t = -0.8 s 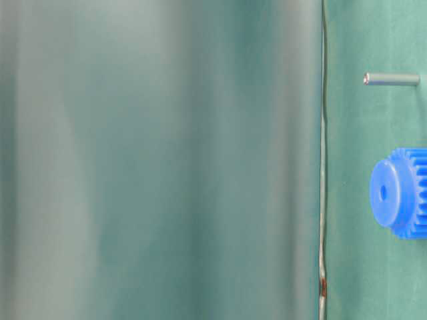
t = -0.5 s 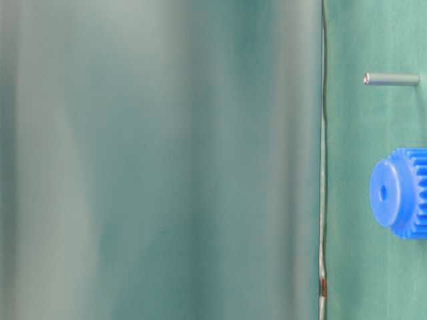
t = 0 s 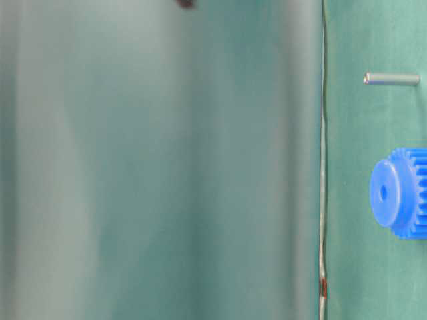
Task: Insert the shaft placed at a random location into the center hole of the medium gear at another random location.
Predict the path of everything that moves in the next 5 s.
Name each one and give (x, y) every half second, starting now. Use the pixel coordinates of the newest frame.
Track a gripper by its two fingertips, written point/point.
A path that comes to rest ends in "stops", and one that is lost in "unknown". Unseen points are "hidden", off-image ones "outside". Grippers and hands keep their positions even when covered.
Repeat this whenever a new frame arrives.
silver metal shaft: (392, 79) (392, 79) (392, 79) (392, 79) (380, 80) (358, 80) (336, 81) (329, 105) (328, 141) (336, 188) (345, 198)
black robot gripper: outside (342, 75)/(323, 73) (363, 80)/(343, 76) (376, 86)/(359, 82) (360, 88)/(349, 84) (337, 88)/(329, 85) (314, 89)/(309, 86) (306, 112)/(302, 109) (304, 149)/(300, 146) (310, 197)/(307, 193) (318, 207)/(315, 203)

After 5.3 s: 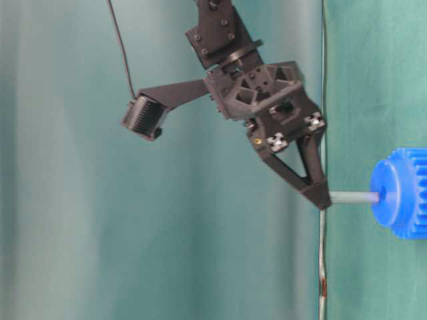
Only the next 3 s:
silver metal shaft: (351, 197) (342, 197) (332, 196) (339, 195) (367, 195) (395, 194) (403, 193)
black robot gripper: (326, 206)/(322, 203) (316, 205)/(312, 202) (306, 205)/(303, 202) (312, 205)/(309, 201) (341, 204)/(338, 201) (370, 204)/(366, 201) (377, 203)/(373, 200)

